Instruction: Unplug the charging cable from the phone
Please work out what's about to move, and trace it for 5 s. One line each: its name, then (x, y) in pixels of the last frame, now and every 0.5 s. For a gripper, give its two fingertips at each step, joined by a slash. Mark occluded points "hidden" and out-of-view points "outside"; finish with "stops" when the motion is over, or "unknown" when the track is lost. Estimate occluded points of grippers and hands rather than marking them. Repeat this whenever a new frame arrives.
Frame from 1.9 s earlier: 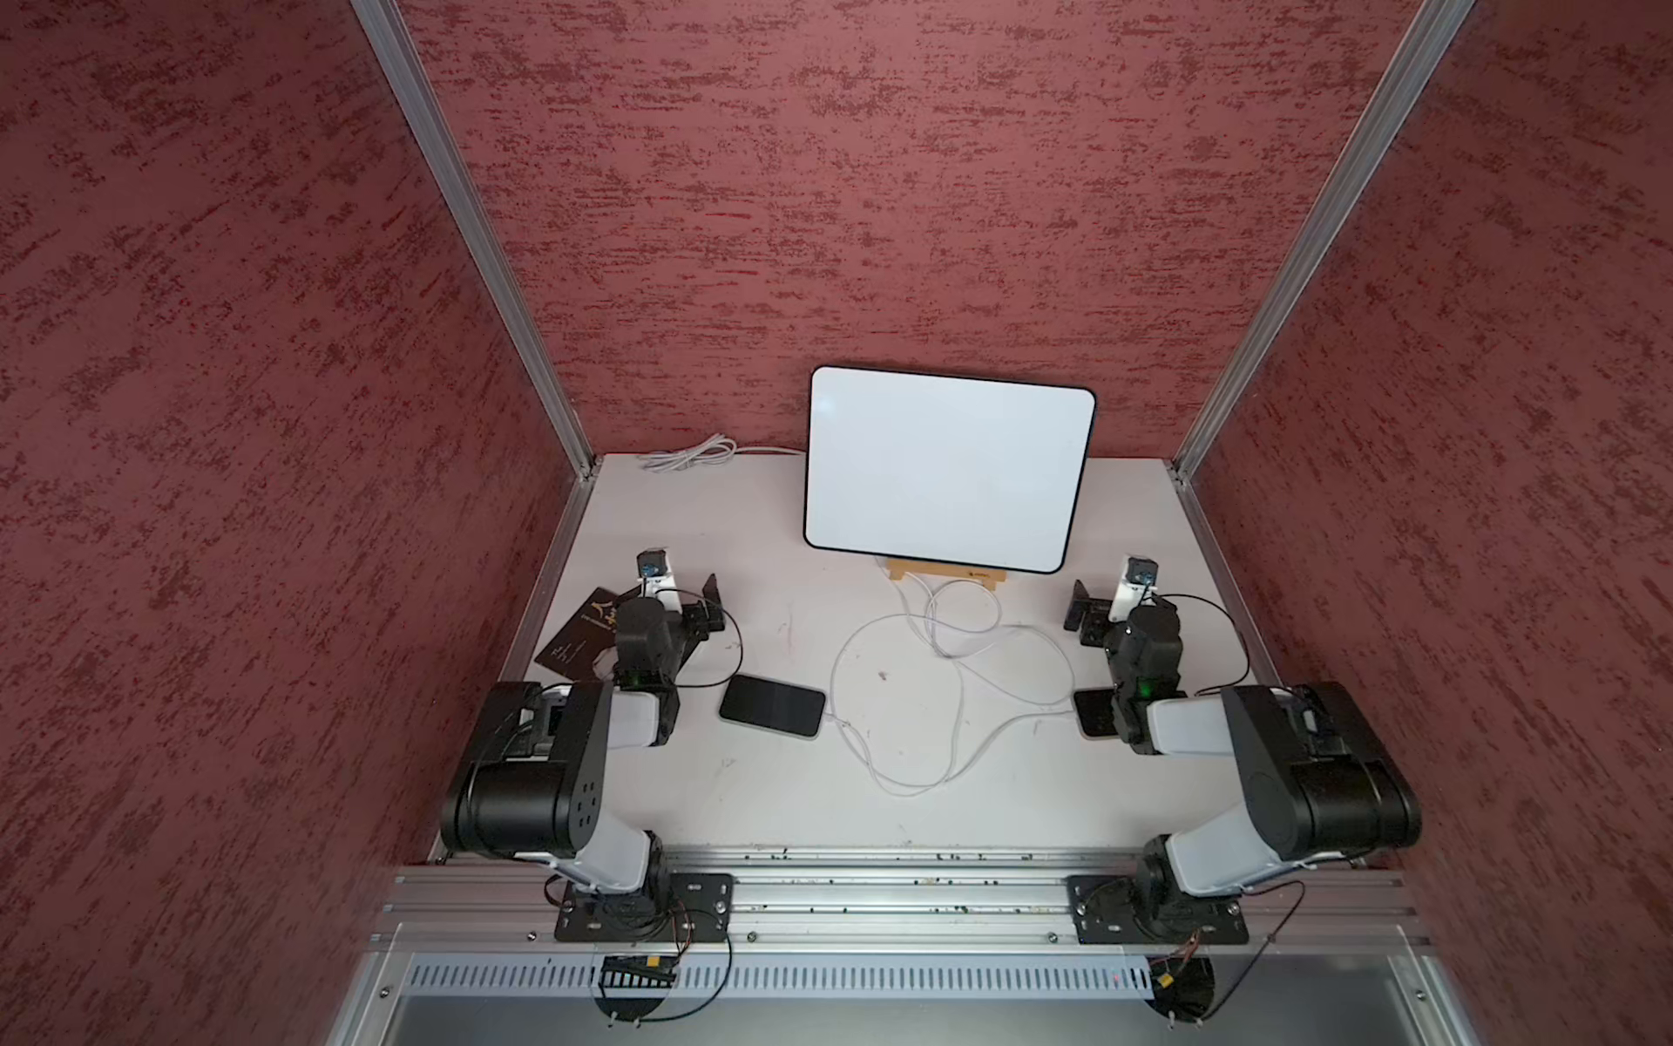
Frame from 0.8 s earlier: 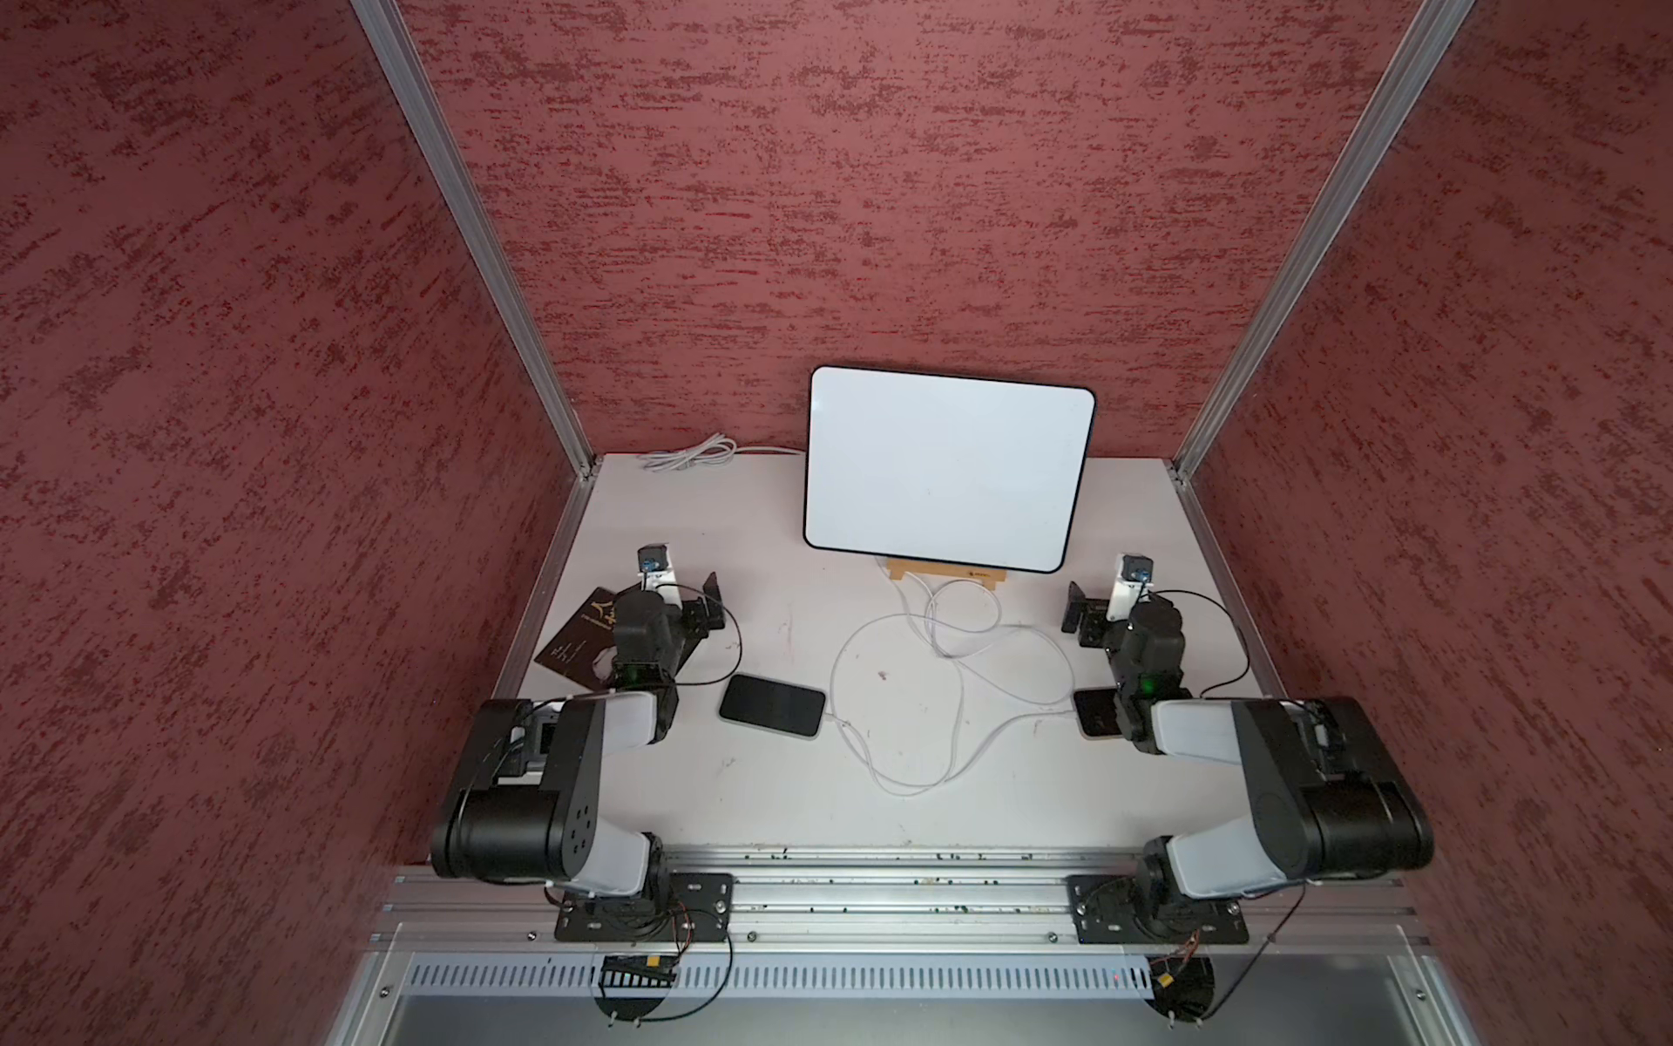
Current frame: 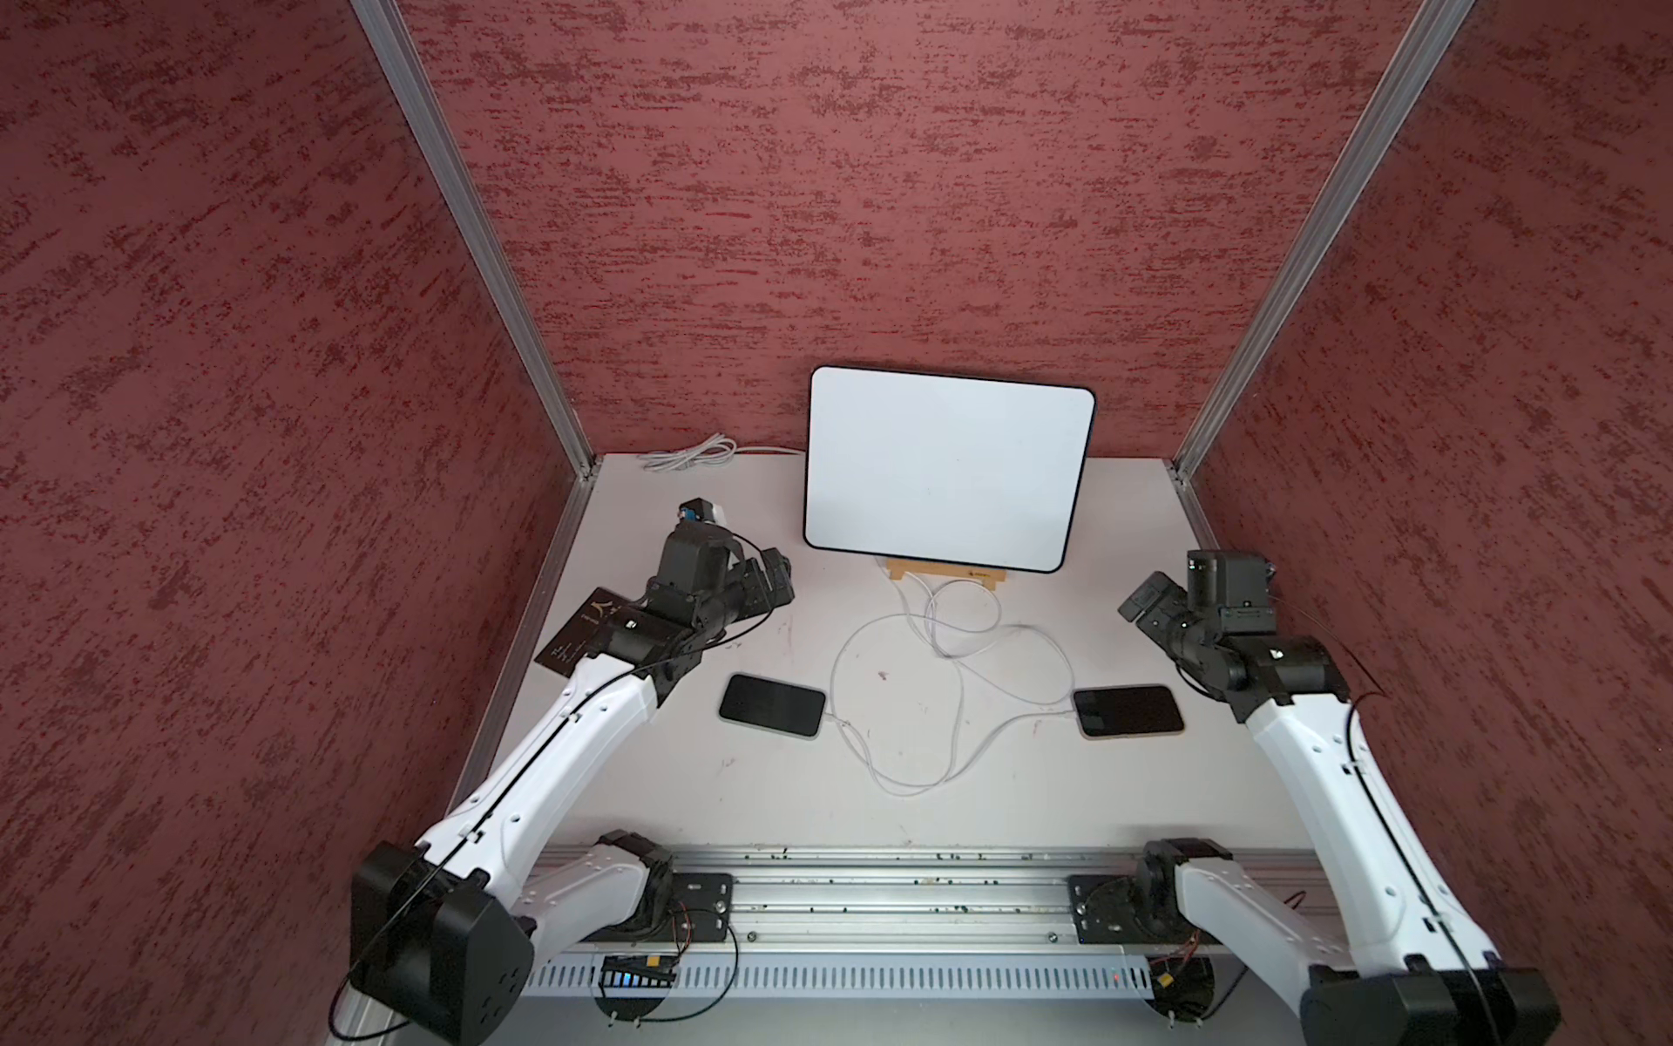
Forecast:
black phone with pink case: (1129, 709) (1129, 709) (1129, 709) (1129, 709) (1129, 709) (1129, 709) (1129, 709) (1121, 693) (1117, 678) stops
robot's left gripper: (726, 583)/(788, 564) (774, 640)/(839, 631) (773, 651)/(837, 641) (772, 656)/(836, 645) (769, 666)/(832, 653) (770, 671)/(832, 658) (773, 672)/(834, 660) (773, 673)/(835, 660) (775, 675)/(837, 661) stops
robot's right gripper: (1137, 597)/(1195, 648) (1120, 683)/(1172, 741) (1110, 685)/(1154, 743) (1104, 669)/(1145, 726) (1095, 646)/(1135, 701) (1106, 641)/(1148, 697) (1100, 685)/(1143, 742) (1096, 666)/(1137, 720) (1092, 653)/(1138, 702) stops

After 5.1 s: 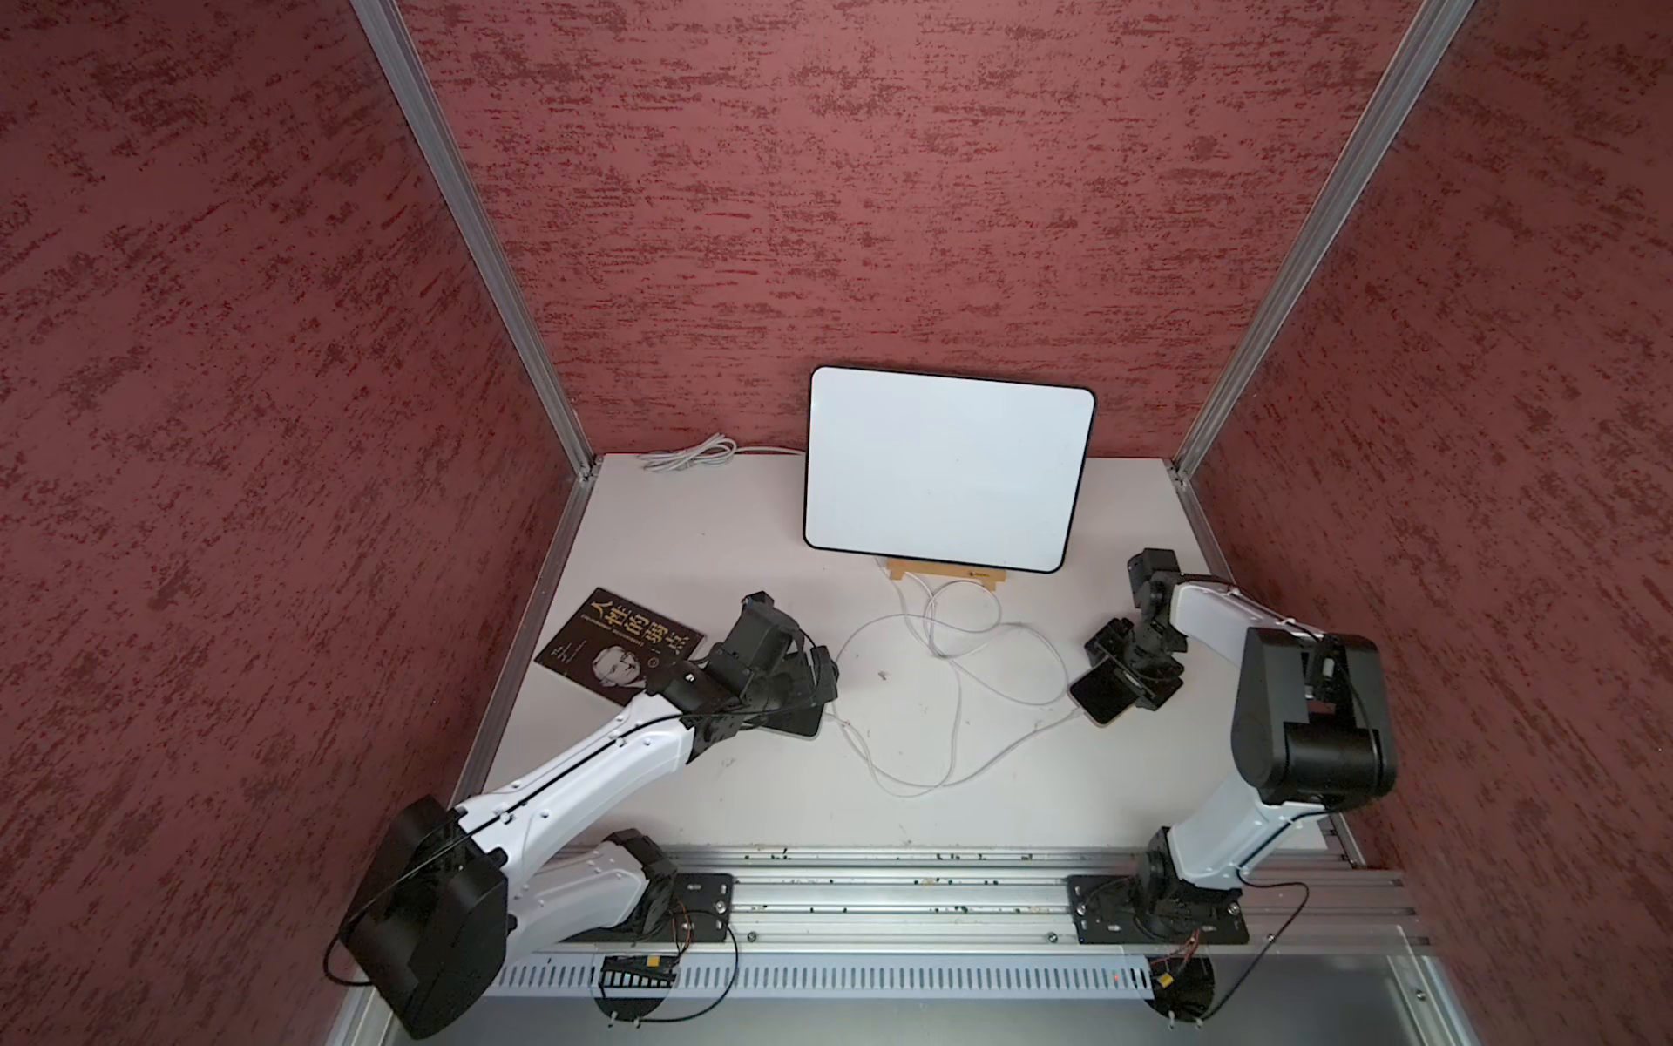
black phone with pink case: (1119, 677) (1119, 677) (1121, 664) (1124, 643) (1082, 599) (1044, 586) (1020, 588) (1013, 592) stops
robot's left gripper: (776, 687)/(836, 672) (776, 687)/(836, 672) (777, 687)/(837, 672) (780, 685)/(840, 670) (794, 666)/(853, 651) (820, 648)/(873, 637) (896, 651)/(937, 657) (934, 667)/(969, 674) (958, 667)/(982, 672) (972, 669)/(985, 672) (974, 669)/(984, 672)
robot's right gripper: (1097, 665)/(1137, 703) (1097, 664)/(1136, 702) (1100, 645)/(1139, 685) (1104, 621)/(1142, 663) (1067, 573)/(1107, 612) (1025, 558)/(1070, 592) (1000, 562)/(1047, 591) (994, 563)/(1043, 591) (987, 567)/(1036, 594) stops

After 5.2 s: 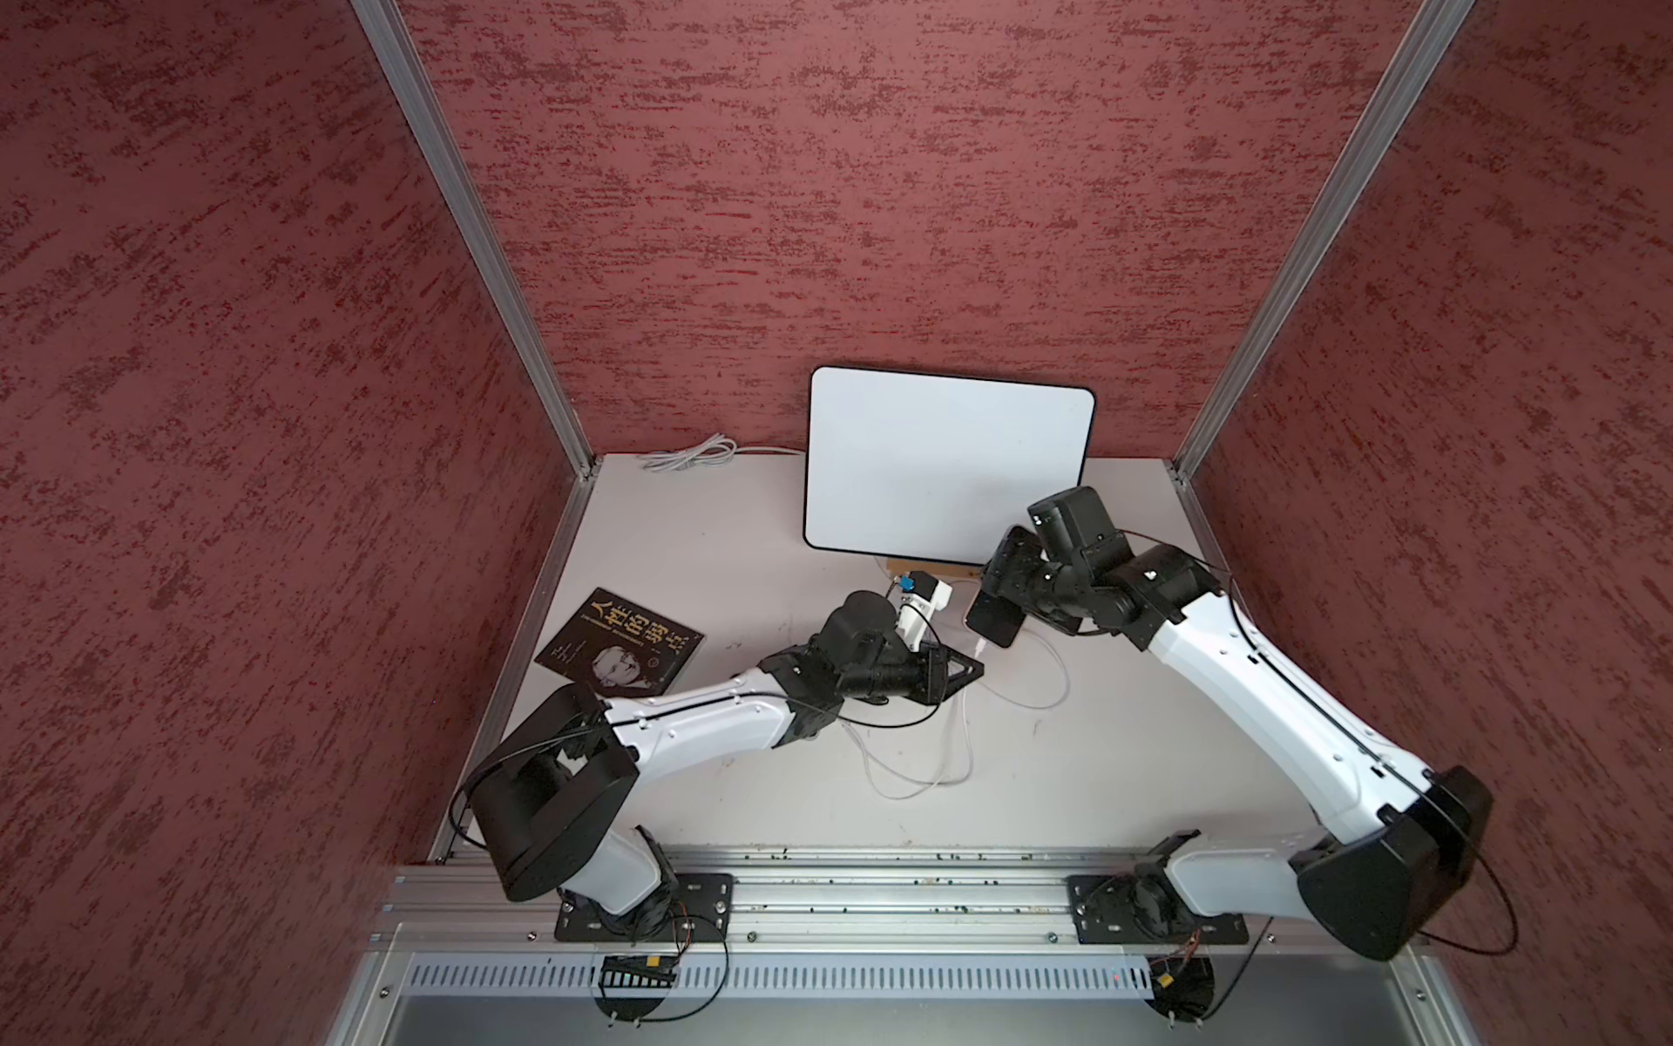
black phone with pink case: (1004, 601) (1004, 601) (1004, 601) (1004, 601) (1004, 600) (1002, 597) (1000, 595) (999, 594) (1000, 586) (1029, 591) (1074, 629)
robot's left gripper: (977, 669)/(984, 671) (977, 668)/(980, 669) (976, 667)/(980, 667) (976, 667)/(979, 667) (975, 666)/(979, 667) (975, 665)/(979, 666) (975, 663)/(978, 664) (973, 664)/(977, 665) (971, 670)/(974, 671) (956, 660)/(960, 661) (957, 621)/(961, 620)
robot's right gripper: (984, 573)/(1033, 599) (982, 576)/(1031, 602) (981, 574)/(1029, 601) (981, 574)/(1029, 601) (981, 574)/(1029, 601) (981, 572)/(1030, 598) (978, 568)/(1027, 595) (980, 568)/(1028, 594) (985, 558)/(1033, 586) (998, 554)/(1046, 584) (1059, 598)/(1109, 630)

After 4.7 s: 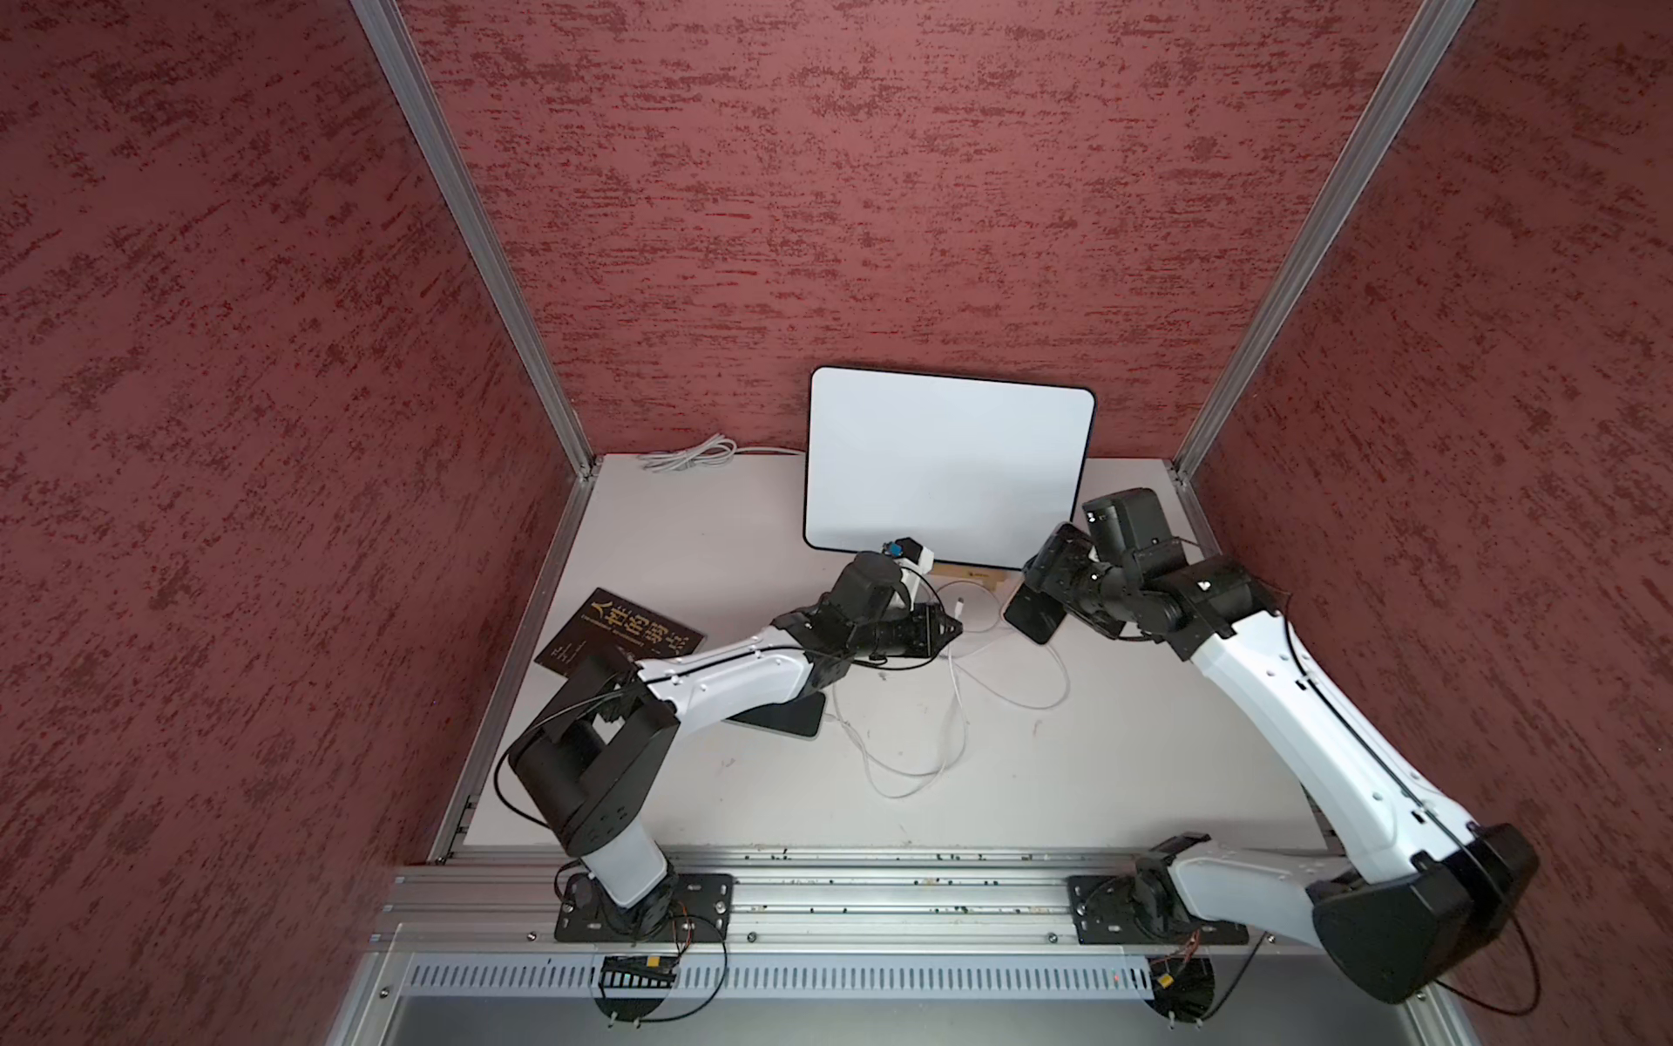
black phone with pink case: (1046, 596) (1090, 650) (1093, 679) (1075, 703) (1043, 737) (1015, 761) (1011, 765) (1010, 756) stops
robot's left gripper: (958, 629)/(962, 629) (948, 632)/(952, 632) (919, 626)/(957, 622) (898, 628)/(937, 623) (890, 635)/(929, 629) (877, 643)/(916, 635) (865, 645)/(903, 636) (864, 646)/(902, 637) (838, 643)/(883, 630) (816, 662)/(863, 647) (810, 666)/(857, 650)
robot's right gripper: (1029, 567)/(1077, 598) (1080, 621)/(1134, 651) (1085, 642)/(1144, 660) (1059, 667)/(1115, 682) (1009, 722)/(1063, 734) (983, 754)/(1036, 762) (986, 760)/(1040, 764) (986, 750)/(1040, 751) (989, 728)/(1047, 731) (987, 739)/(1054, 744) (979, 742)/(1043, 748)

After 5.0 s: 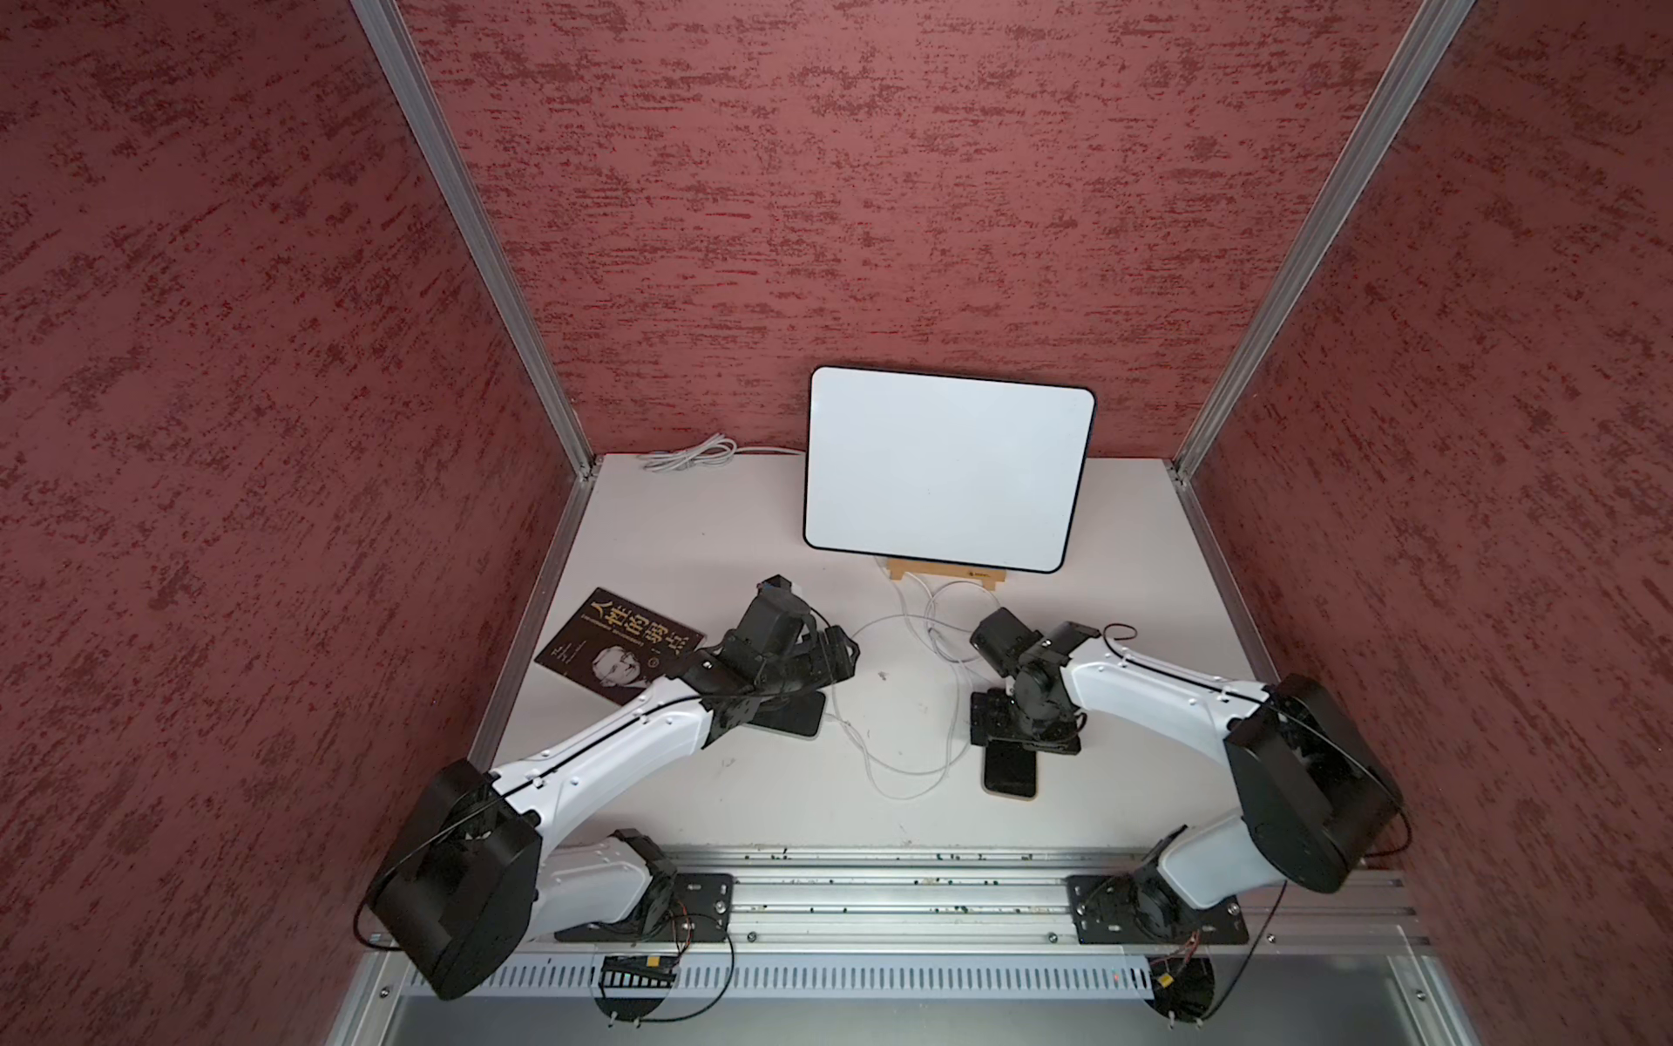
robot's left gripper: (810, 666)/(857, 650) (808, 669)/(855, 652) (811, 671)/(857, 655) (811, 673)/(857, 656) (808, 673)/(854, 656) (775, 703)/(831, 674) (750, 729)/(805, 688) (757, 737)/(808, 692) (762, 738)/(809, 690) (771, 716)/(816, 669) (779, 702)/(829, 663)
robot's right gripper: (979, 742)/(1043, 748) (986, 747)/(1040, 754) (995, 759)/(1050, 767) (989, 771)/(1043, 775) (976, 761)/(1040, 763) (986, 720)/(1055, 722) (987, 688)/(1056, 696) (996, 681)/(1066, 692) stops

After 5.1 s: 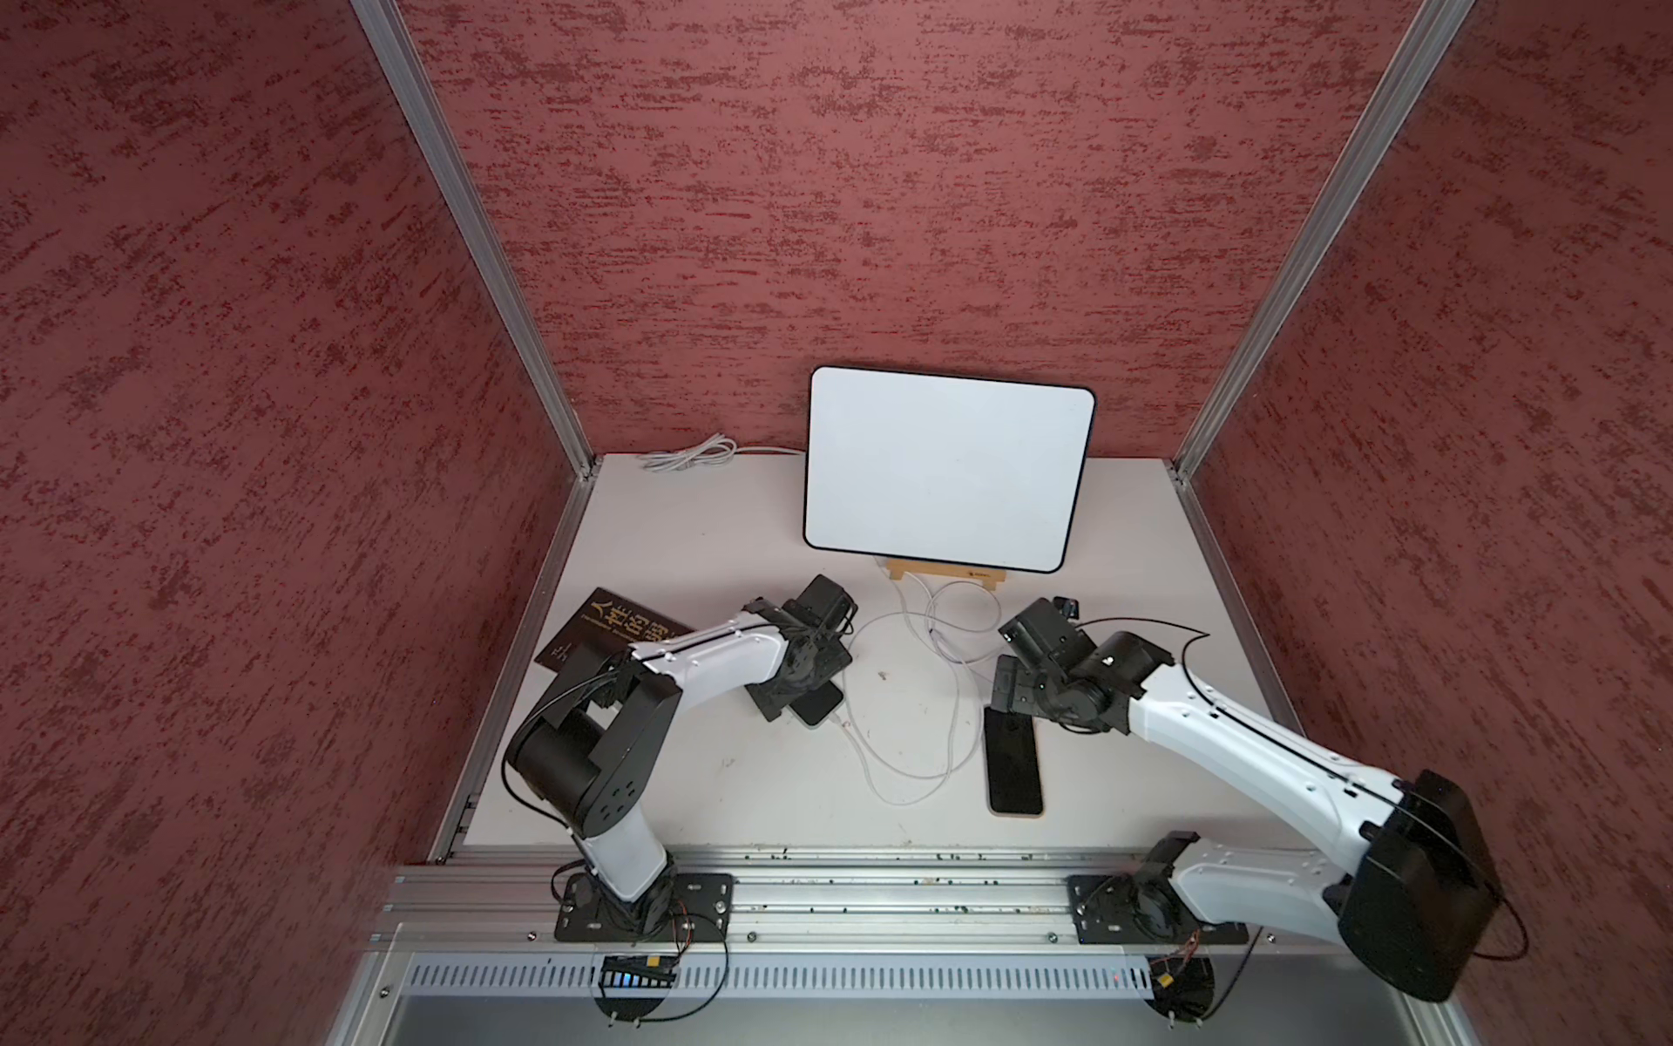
black phone with light blue case: (800, 685) (800, 685) (800, 685) (799, 682) (796, 666) (793, 645) (788, 633) stops
robot's left gripper: (779, 702)/(830, 665) (779, 703)/(828, 672) (779, 705)/(827, 677) (782, 700)/(827, 676) (768, 684)/(817, 664) (765, 645)/(816, 626) (761, 633)/(813, 612) stops
robot's right gripper: (1004, 687)/(1073, 702) (1006, 690)/(1075, 705) (1008, 687)/(1077, 704) (1010, 686)/(1078, 703) (997, 684)/(1063, 698) (950, 676)/(1000, 682) (859, 687)/(891, 686) (813, 679)/(832, 678) (811, 678)/(814, 678) stops

